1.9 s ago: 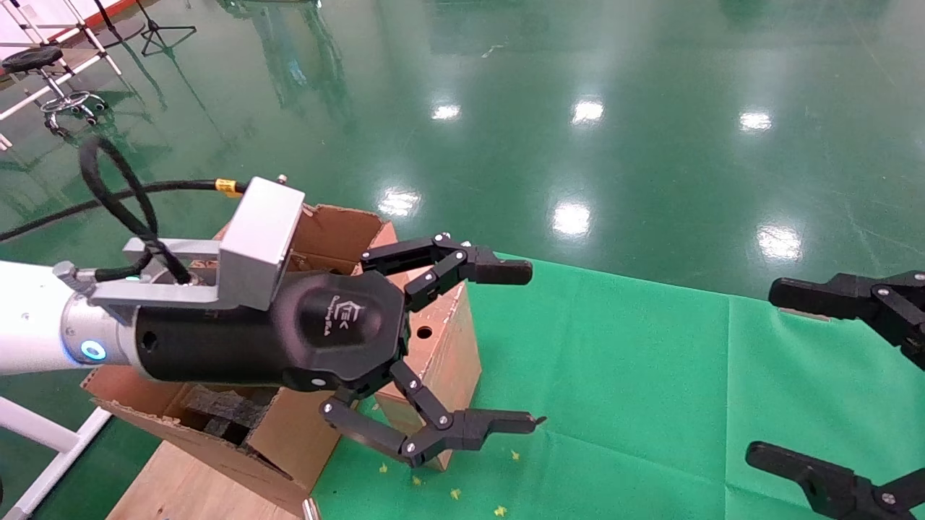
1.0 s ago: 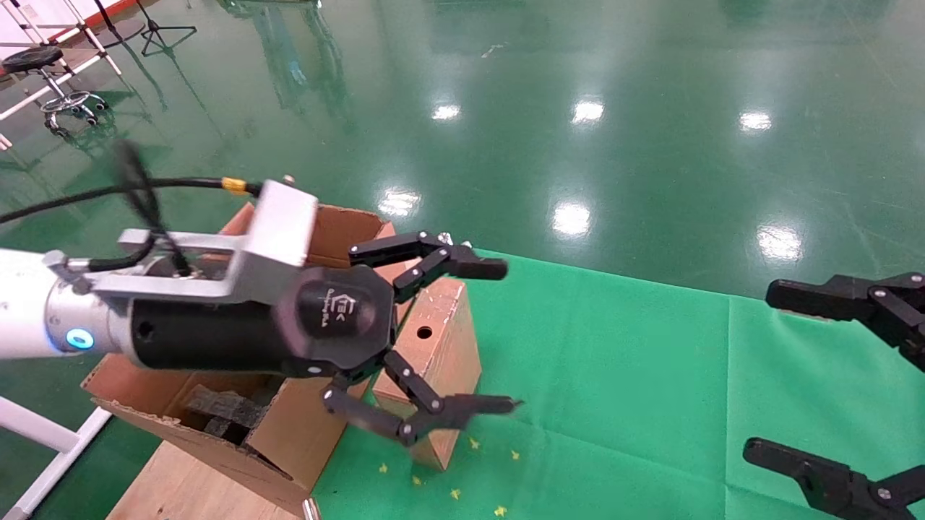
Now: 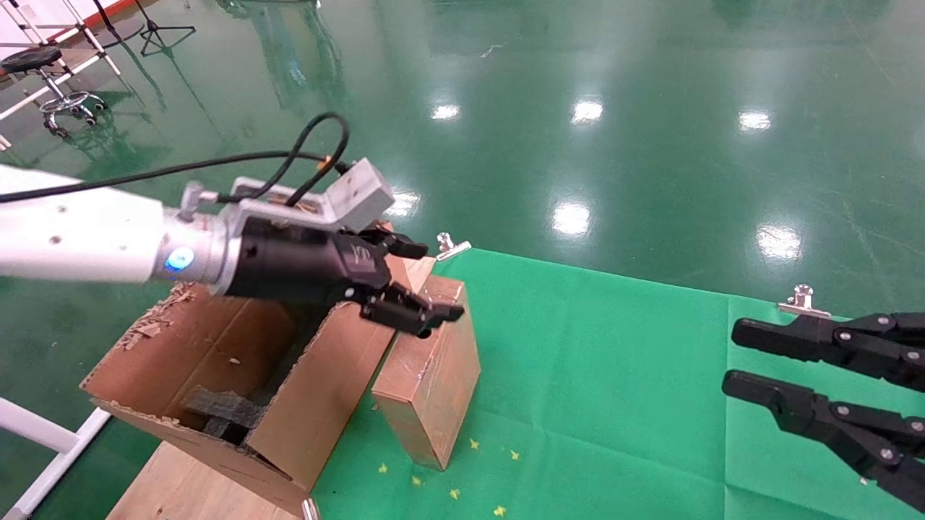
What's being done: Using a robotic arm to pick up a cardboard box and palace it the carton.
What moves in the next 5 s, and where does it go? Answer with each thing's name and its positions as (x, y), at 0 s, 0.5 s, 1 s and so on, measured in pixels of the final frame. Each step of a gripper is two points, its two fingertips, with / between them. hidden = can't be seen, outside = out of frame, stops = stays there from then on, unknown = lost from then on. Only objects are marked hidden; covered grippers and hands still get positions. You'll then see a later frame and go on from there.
small brown cardboard box: (429, 371) (429, 371) (429, 371) (429, 371) (428, 371) (427, 371) (367, 352) (293, 328) (219, 304) (210, 320) (216, 332)
left gripper: (426, 250)/(462, 312) (431, 287)/(463, 332) (436, 325)/(464, 353) (434, 337)/(460, 358) (427, 333)/(452, 352) (420, 329)/(445, 346) (356, 310)/(379, 325) (276, 287)/(297, 300) (197, 265)/(216, 275) (192, 291)/(212, 301) (204, 308)/(224, 318)
right gripper: (733, 332)/(724, 383) (733, 340)/(726, 374) (733, 348)/(728, 366) (738, 340)/(730, 378) (747, 321)/(733, 403) (756, 303)/(735, 428) (761, 297)/(739, 438) (765, 295)/(743, 445) (769, 292)/(746, 451) stops

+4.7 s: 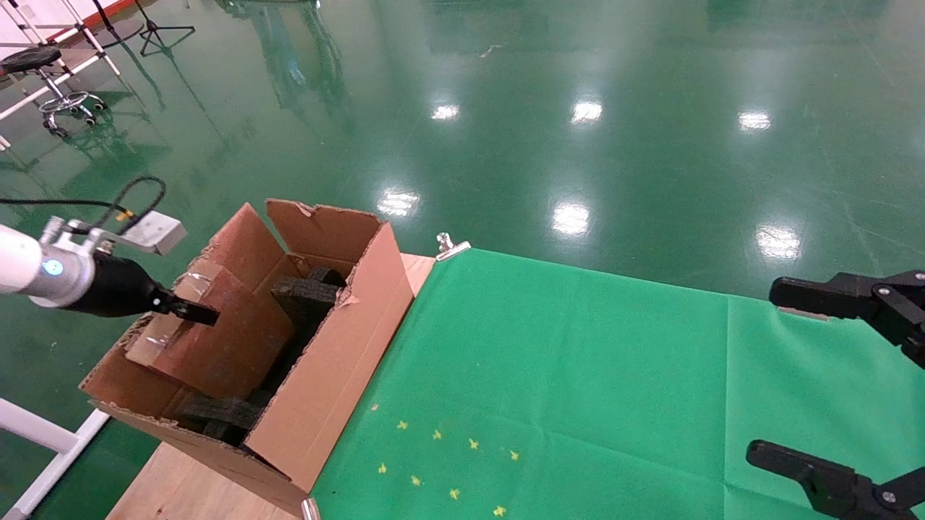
small brown cardboard box: (212, 331) (219, 333) (226, 335) (267, 370) (277, 378) stops
left gripper: (198, 306)/(218, 316) (207, 309)/(227, 319) (216, 311)/(237, 322) (221, 309)/(242, 319) (240, 237)/(260, 241) (253, 188)/(284, 199) (297, 175)/(341, 207) (379, 194)/(414, 250) (461, 213)/(487, 293) (529, 277)/(537, 430) (535, 279)/(543, 438)

